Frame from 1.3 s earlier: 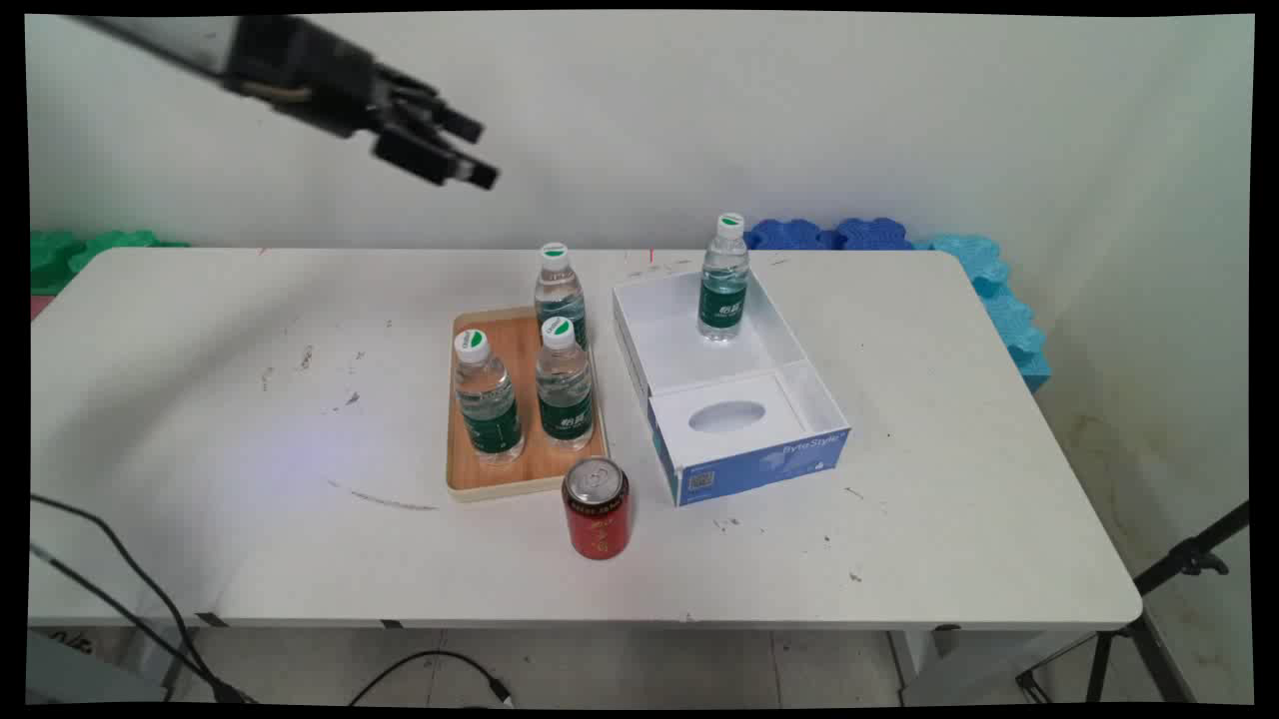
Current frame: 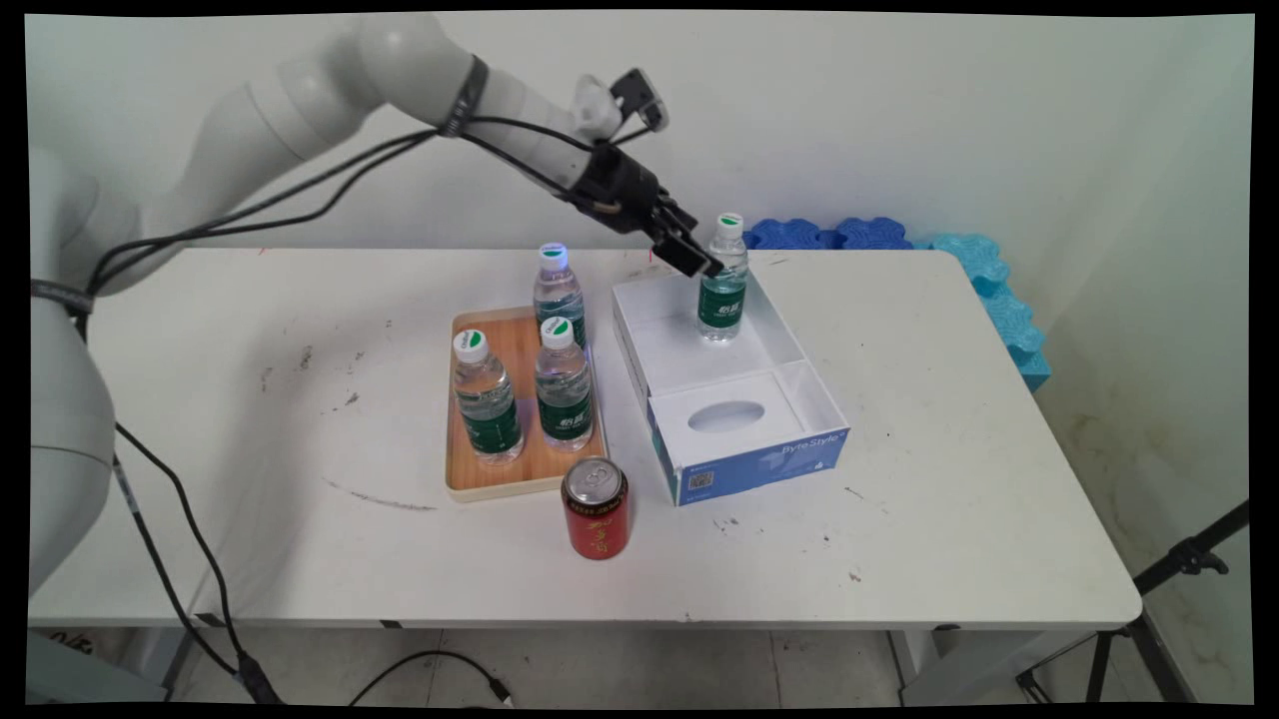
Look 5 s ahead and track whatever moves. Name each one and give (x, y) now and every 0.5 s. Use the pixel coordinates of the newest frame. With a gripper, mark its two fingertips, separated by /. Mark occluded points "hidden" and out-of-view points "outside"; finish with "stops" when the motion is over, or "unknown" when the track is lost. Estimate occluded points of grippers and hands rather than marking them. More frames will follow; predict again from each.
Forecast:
water bottle with green label: (723, 280) (724, 280) (728, 279) (731, 273) (719, 233) (644, 199) (559, 179) (484, 186) (459, 225) (460, 273) (472, 300)
black robot gripper: (715, 268)/(693, 224) (736, 283)/(718, 242) (750, 281)/(731, 246) (755, 271)/(741, 247) (743, 229)/(731, 205) (665, 189)/(655, 163) (575, 164)/(568, 136) (496, 170)/(489, 144) (472, 214)/(464, 188) (474, 265)/(468, 240) (486, 292)/(480, 268)

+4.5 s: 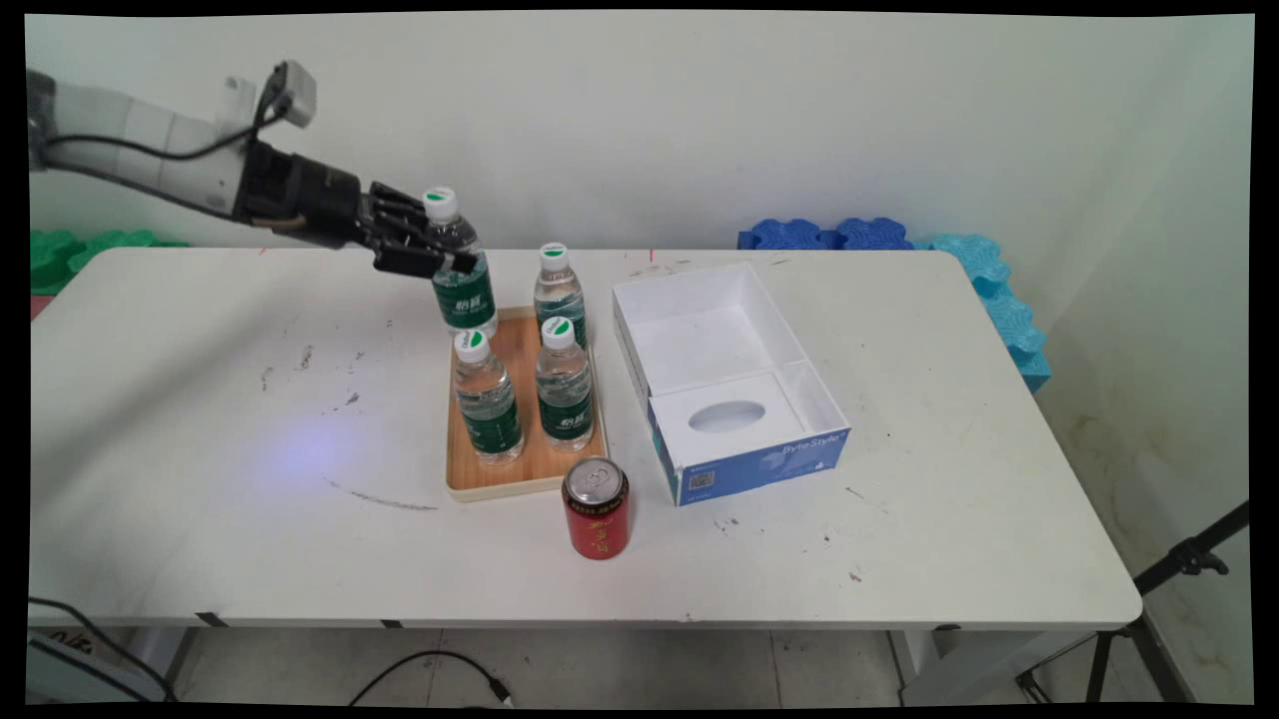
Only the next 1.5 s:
water bottle with green label: (460, 272) (471, 298) (485, 315) (492, 326)
black robot gripper: (474, 264)/(468, 238) (485, 290)/(479, 266) (496, 312)/(488, 284) (500, 326)/(488, 290)

